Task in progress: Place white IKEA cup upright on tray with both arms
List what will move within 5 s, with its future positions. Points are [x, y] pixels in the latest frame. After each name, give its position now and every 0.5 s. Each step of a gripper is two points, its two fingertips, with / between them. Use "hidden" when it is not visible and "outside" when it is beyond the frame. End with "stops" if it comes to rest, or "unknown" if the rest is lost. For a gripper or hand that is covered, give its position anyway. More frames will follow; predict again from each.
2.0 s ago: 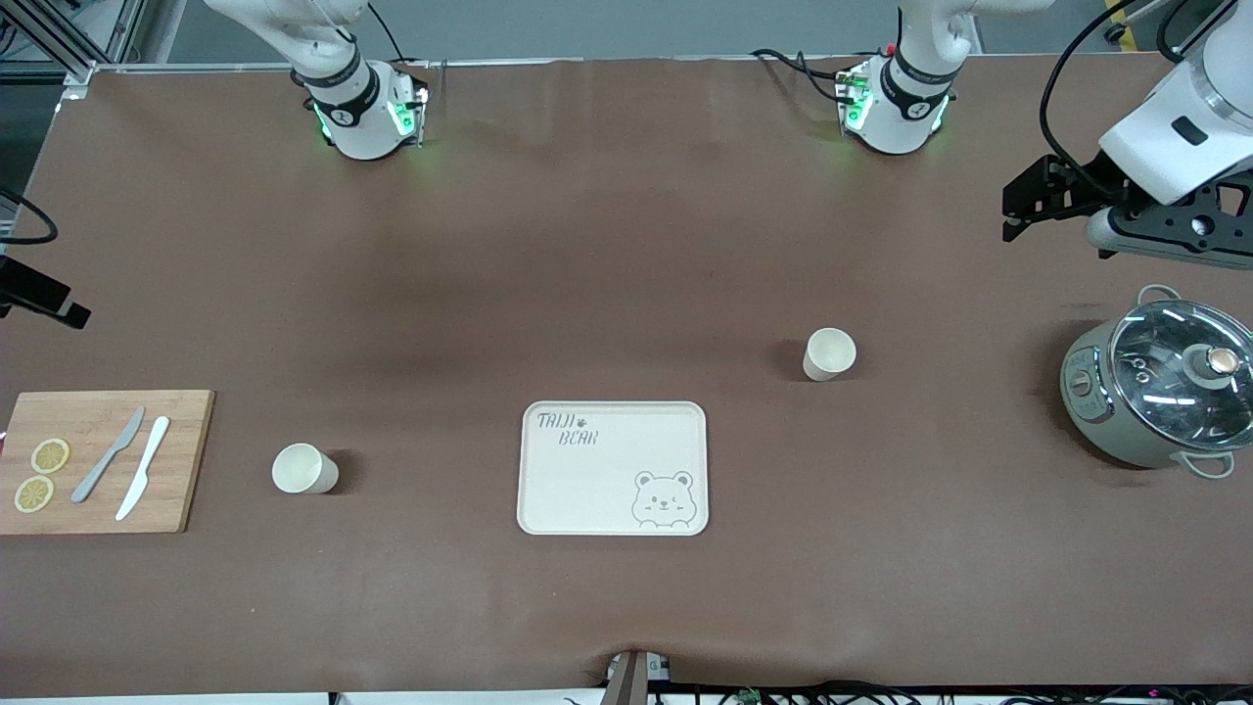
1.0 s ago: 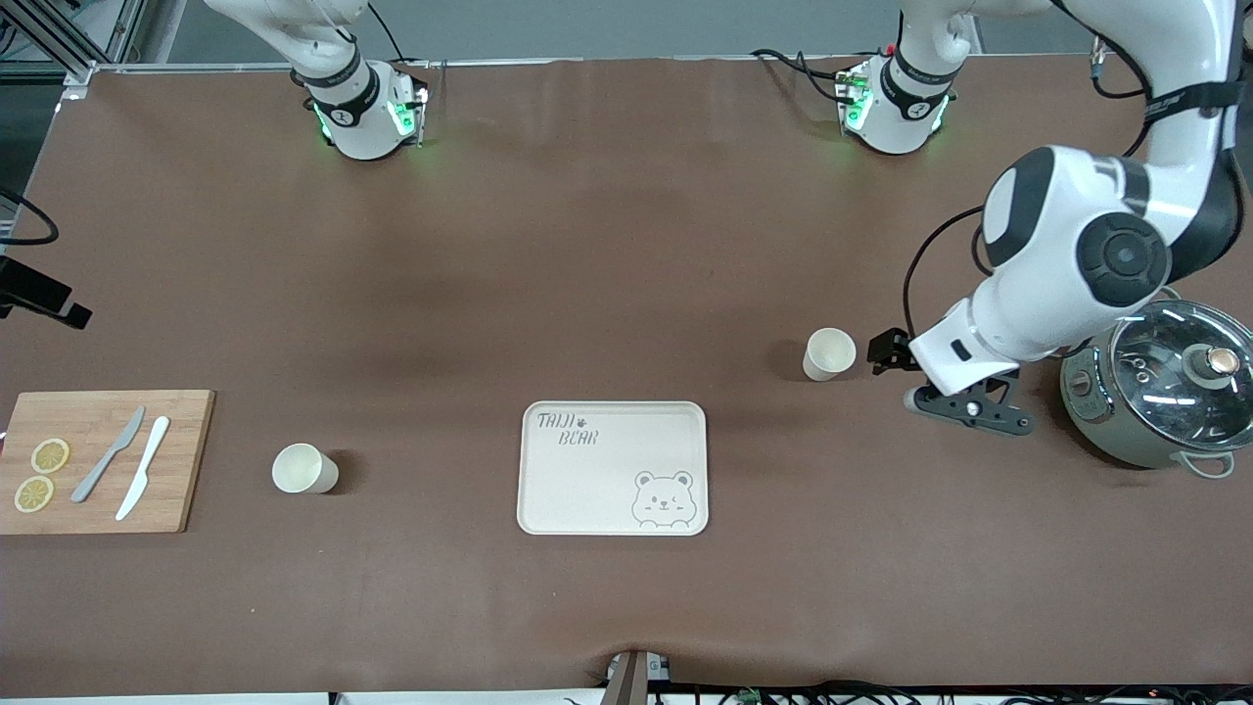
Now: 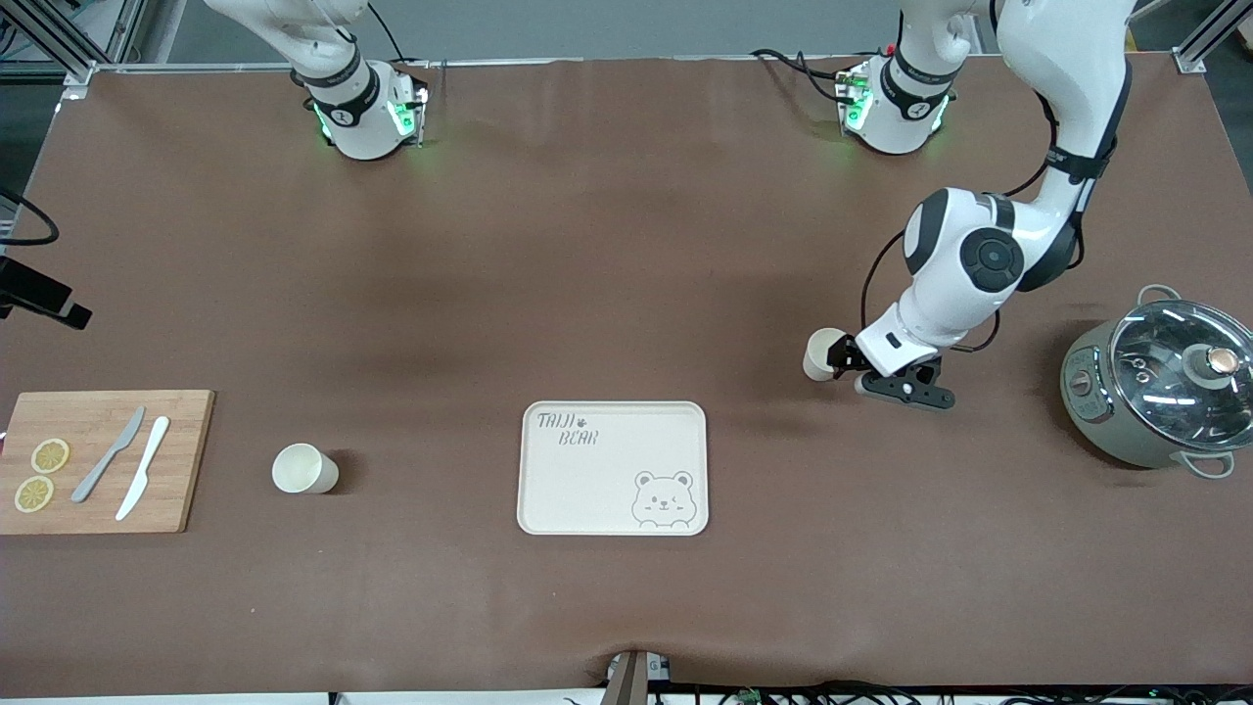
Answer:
white cup: [828, 354] [828, 354] [828, 354] [821, 362] [758, 391] [684, 423] [671, 433] stops
robot's left gripper: [836, 374]/[890, 386] [833, 360]/[885, 372] [840, 358]/[868, 365] [852, 373]/[854, 373] [766, 395]/[768, 395] [697, 433]/[699, 433] [689, 440]/[691, 439] [688, 443]/[690, 443] [686, 447]/[725, 442] [728, 446]/[788, 435] [851, 457]/[918, 461]
robot's right gripper: [14, 312]/[86, 321] [13, 312]/[84, 322] [6, 315]/[78, 324] [6, 337]/[88, 343] [75, 409]/[145, 420] [158, 452]/[219, 461] [190, 465]/[247, 474] [222, 464]/[276, 471] [231, 464]/[285, 470] [244, 466]/[297, 472] [246, 472]/[299, 474]

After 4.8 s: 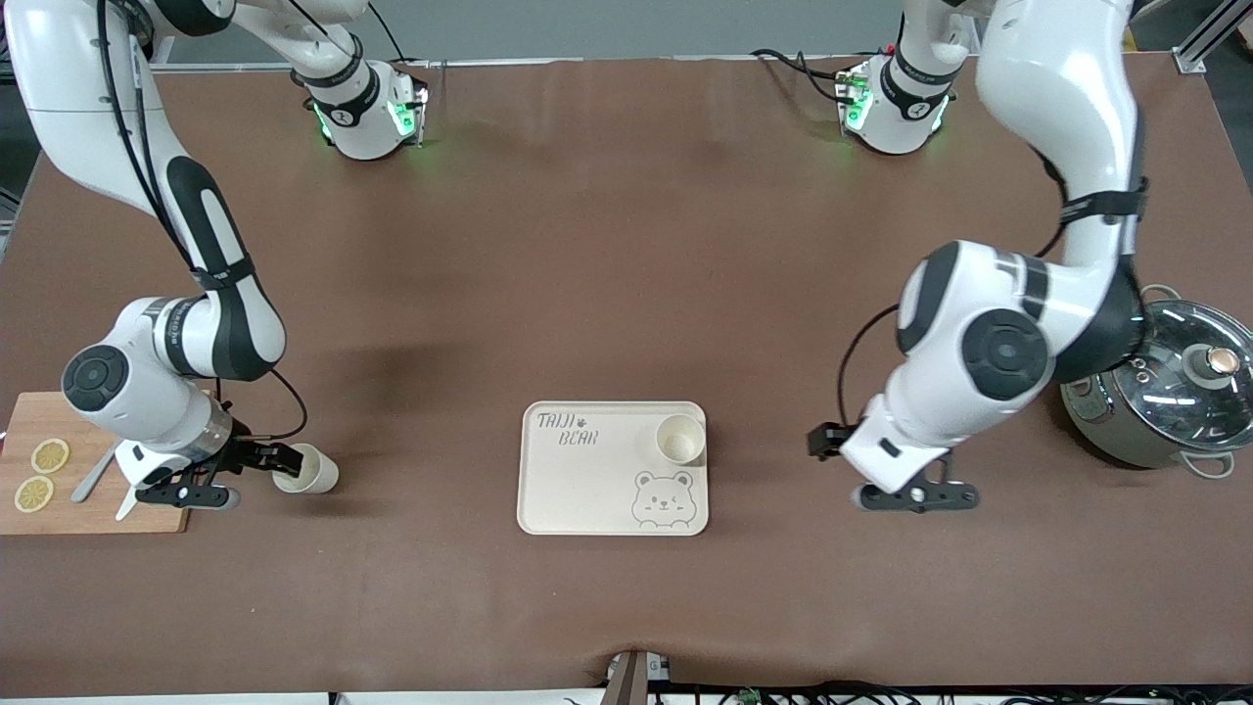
white cup: [303, 468] [303, 468] [303, 468] [303, 471] [300, 478] [320, 492] [391, 508] [474, 489] [526, 477] [550, 474] [554, 474]
robot's left gripper: [821, 454]/[887, 453] [894, 461]/[963, 465] [973, 353]/[1057, 358] [1028, 269]/[1116, 277] [1025, 269]/[1112, 276] [1046, 292]/[1135, 298] [1036, 322]/[1122, 328] [1048, 317]/[1135, 323] [1039, 301]/[1126, 313] stops
robot's right gripper: [243, 470]/[296, 473] [252, 474]/[304, 476] [254, 475]/[304, 477] [276, 478]/[289, 478] [282, 477]/[284, 477] [296, 494]/[299, 495] [380, 501]/[382, 502] [468, 478]/[470, 480] [519, 466]/[521, 467] [542, 470]/[544, 471] [543, 469]/[545, 470]

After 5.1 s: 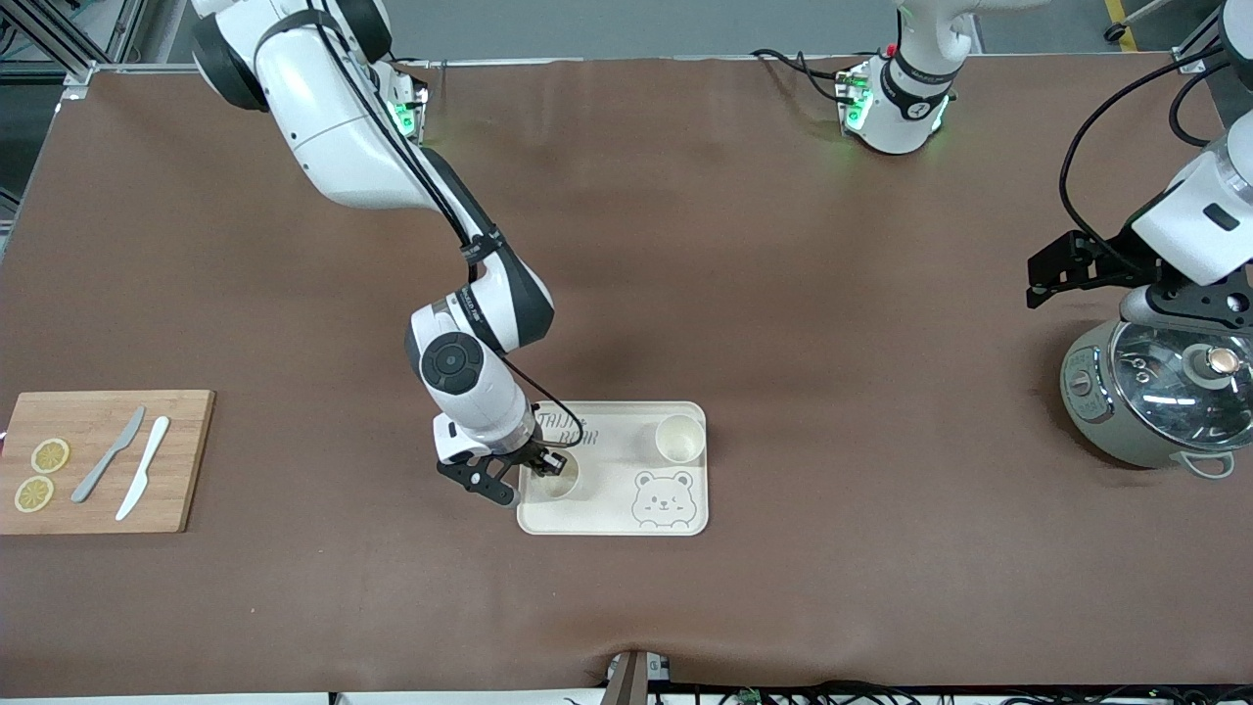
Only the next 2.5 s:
robot's right gripper: [543, 469]/[545, 470] [541, 470]/[546, 472] [508, 471]/[548, 487] [418, 407]/[476, 435] [149, 258]/[222, 278] [79, 296]/[151, 306]

